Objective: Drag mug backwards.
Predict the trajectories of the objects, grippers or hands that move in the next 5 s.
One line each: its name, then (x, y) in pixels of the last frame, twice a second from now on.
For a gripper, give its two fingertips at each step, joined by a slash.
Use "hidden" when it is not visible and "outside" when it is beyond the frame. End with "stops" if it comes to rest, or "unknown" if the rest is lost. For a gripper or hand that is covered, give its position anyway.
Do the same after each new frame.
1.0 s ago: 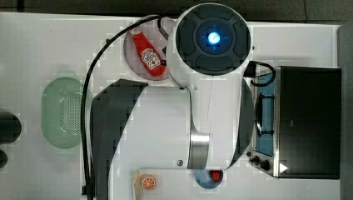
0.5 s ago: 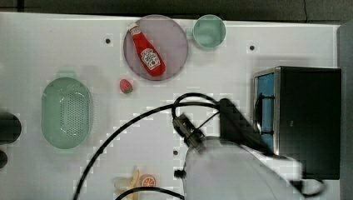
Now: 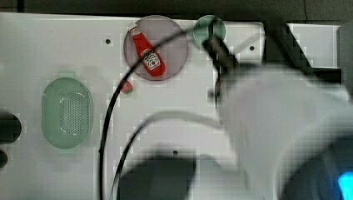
green mug: (208, 32) (208, 32) (208, 32) (208, 32) (208, 33) (208, 38) (208, 44) (207, 60) (207, 78) (204, 97) (203, 110)
gripper: (241, 89)/(215, 49) (224, 64)/(208, 38) (220, 66)/(215, 43) (221, 60)/(220, 37) (208, 67)/(209, 51) (205, 54)/(206, 46) (209, 66)/(209, 59) (210, 81)/(211, 74) (207, 99)/(207, 91) (203, 117)/(204, 110) (203, 127)/(203, 121)

